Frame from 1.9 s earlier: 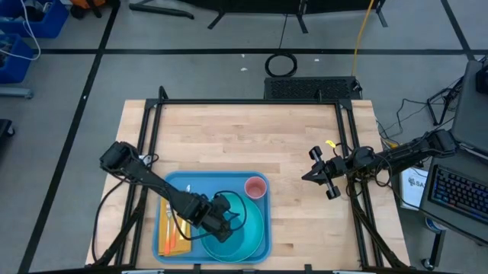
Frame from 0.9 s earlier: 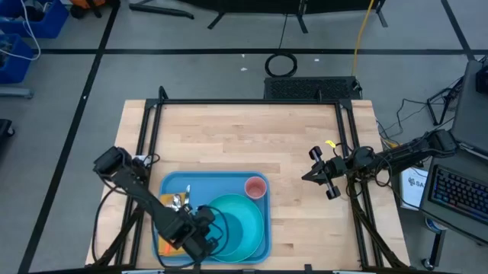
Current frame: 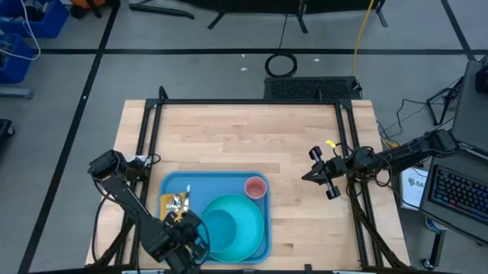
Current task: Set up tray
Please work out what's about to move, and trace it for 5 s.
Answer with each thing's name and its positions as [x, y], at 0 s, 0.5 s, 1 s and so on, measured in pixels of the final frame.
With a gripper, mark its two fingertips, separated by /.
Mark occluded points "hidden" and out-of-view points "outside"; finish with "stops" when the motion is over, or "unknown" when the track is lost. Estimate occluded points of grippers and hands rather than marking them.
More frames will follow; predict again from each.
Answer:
small blue bowl: [217, 231] [217, 231] [223, 231] [229, 231] [230, 231] [230, 231] [230, 231] [227, 231] [223, 231] stops
robot's left gripper: [199, 229]/[199, 229] [193, 229]/[193, 229] [201, 227]/[201, 227] [207, 225]/[207, 225] [209, 225]/[209, 225] [205, 229]/[205, 229] [204, 230]/[204, 230] [202, 229]/[202, 229] [199, 227]/[199, 227] [197, 225]/[197, 225] [195, 223]/[195, 224]

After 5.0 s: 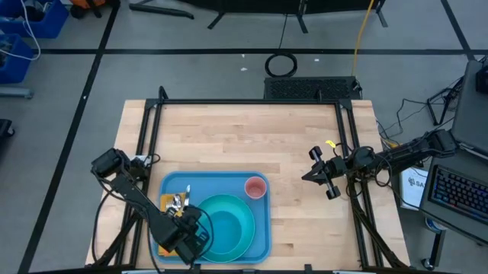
robot's left gripper: [195, 223]/[195, 224] [209, 225]/[209, 225] [190, 243]/[190, 243] [173, 262]/[173, 262] outside outside [241, 248]/[241, 248] [204, 200]/[204, 200] [187, 184]/[187, 184] [184, 174]/[184, 178] [187, 173]/[187, 177]

